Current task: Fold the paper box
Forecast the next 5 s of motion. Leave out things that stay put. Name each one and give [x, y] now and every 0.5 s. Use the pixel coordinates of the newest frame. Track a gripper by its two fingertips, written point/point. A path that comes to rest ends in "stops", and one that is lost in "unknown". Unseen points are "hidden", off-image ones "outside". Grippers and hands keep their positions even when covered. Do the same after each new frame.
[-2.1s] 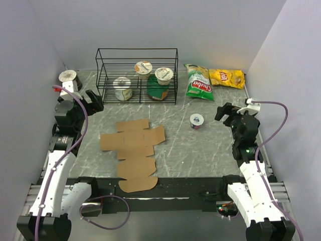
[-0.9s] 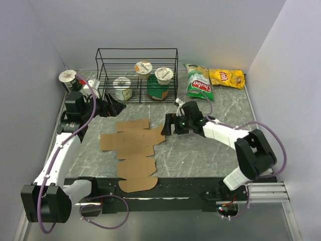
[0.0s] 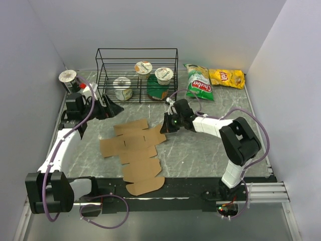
brown cardboard box blank: [136, 153] [147, 138] [153, 135] [154, 137] [154, 138] [154, 137] [155, 137] [156, 137] [158, 139] [161, 142] [166, 146]
robot's left gripper: [112, 111]/[123, 109] [115, 107]/[125, 108] [122, 111]/[131, 111] [126, 105]/[132, 106] [132, 110]/[136, 113] [136, 114]/[137, 115] [136, 113]/[137, 113] [138, 114]/[138, 114] [142, 118]/[142, 118] [146, 126]/[146, 126] [148, 130]/[148, 130]
robot's right gripper: [161, 132]/[161, 132] [175, 119]/[175, 119] [181, 118]/[181, 118] [182, 120]/[182, 120] [183, 121]/[183, 121] [184, 120]/[184, 120] [187, 120]/[187, 120] [184, 122]/[191, 119] [184, 117]/[193, 121] [169, 116]/[175, 125] [160, 116]/[166, 125]

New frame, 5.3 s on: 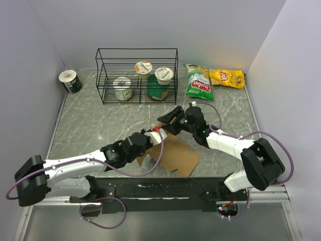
brown cardboard box blank: [170, 149] [171, 150] [173, 139] [172, 135] [172, 135] [172, 135] [172, 133] [173, 133] [178, 131] [180, 132] [181, 133]
robot's left gripper: [149, 134]/[149, 134] [150, 136]/[150, 136] [143, 128]/[153, 141] [135, 108]/[150, 121] [144, 119]/[154, 133] [148, 123]/[157, 138] [150, 120]/[157, 130] [155, 123]/[156, 125] [146, 116]/[158, 130] [149, 129]/[164, 134] [151, 138]/[163, 138]
robot's right gripper: [158, 119]/[162, 126] [156, 122]/[160, 126] [157, 123]/[157, 123] [159, 118]/[159, 118] [160, 118]/[160, 118] [160, 118]/[160, 118] [159, 117]/[159, 117] [160, 116]/[160, 116] [168, 113]/[168, 113] [176, 110]/[176, 110] [178, 112]/[178, 112]

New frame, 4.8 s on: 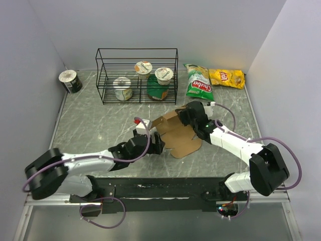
brown cardboard box blank: [181, 133] [181, 134] [182, 133] [182, 133] [182, 133] [182, 132] [176, 129] [166, 127] [162, 134] [163, 136] [165, 138]
robot's left gripper: [150, 140]/[164, 142] [155, 135]/[165, 134] [157, 131]/[165, 130] [159, 130]/[163, 129] [160, 131]/[162, 131] [163, 129]/[164, 129] [160, 127]/[160, 127] [151, 133]/[151, 133] [149, 140]/[149, 140] stops
robot's right gripper: [177, 110]/[177, 110] [179, 113]/[179, 113] [179, 113]/[179, 113] [179, 113]/[179, 113] [179, 114]/[179, 114] [180, 114]/[180, 114] [176, 109]/[183, 118] [179, 110]/[193, 111] [167, 113]/[177, 103] [164, 114]/[169, 105] [163, 120]/[165, 117]

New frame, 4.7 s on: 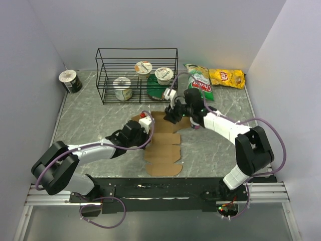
brown cardboard box blank: [163, 138] [166, 138] [164, 139] [162, 138] [165, 138] [166, 138] [169, 140] stops
robot's left gripper: [150, 141]/[150, 141] [154, 139]/[154, 139] [155, 137]/[159, 137] [140, 125]/[155, 129] [123, 111]/[137, 109] [137, 119]/[148, 119] [143, 127]/[153, 129] [144, 130]/[154, 133] [148, 130]/[157, 135] [156, 131]/[163, 136] [157, 128]/[163, 132]
robot's right gripper: [164, 118]/[166, 112] [165, 119]/[166, 117] [168, 119]/[168, 118] [169, 118]/[170, 117] [171, 120]/[172, 119] [172, 119]/[173, 118] [172, 121]/[174, 119] [174, 121]/[176, 119] [175, 122]/[177, 119] stops

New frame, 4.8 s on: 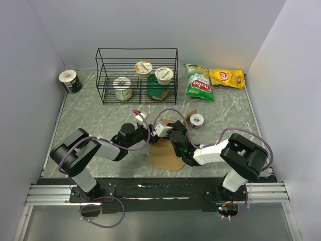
robot's left gripper: [157, 129]/[163, 133] [157, 129]/[161, 132] [158, 129]/[160, 130] [158, 129]/[159, 130] [159, 130]/[160, 130] [159, 130]/[160, 131] [159, 130]/[160, 131] [159, 130]/[161, 132] [158, 129]/[163, 131] [157, 128]/[157, 128] [154, 128]/[154, 128]
robot's right gripper: [176, 123]/[177, 121] [174, 126]/[176, 122] [172, 129]/[177, 123] [171, 129]/[181, 120] [173, 123]/[187, 117] [167, 120]/[175, 117] [162, 121]/[168, 119] [162, 124]/[167, 122] [163, 124]/[168, 122] [162, 124]/[167, 122] [164, 124]/[177, 118]

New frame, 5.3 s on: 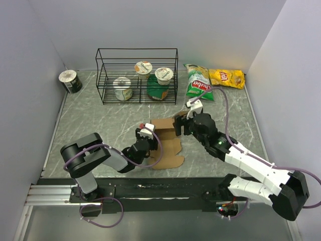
brown cardboard box blank: [167, 140] [166, 139] [164, 139] [161, 135] [157, 131] [153, 132] [152, 134] [152, 134] stops
robot's left gripper: [147, 132]/[158, 136] [149, 133]/[158, 134] [147, 132]/[150, 132] [147, 131]/[147, 131] [144, 122]/[144, 122] stops
robot's right gripper: [174, 123]/[188, 117] [176, 126]/[190, 120] [177, 127]/[192, 122] [175, 130]/[189, 126] [166, 118]/[178, 115] [164, 114]/[176, 112] [162, 116]/[173, 116] [158, 115]/[167, 116] [157, 113]/[163, 116] [159, 112]/[160, 113] [159, 110]/[161, 113]

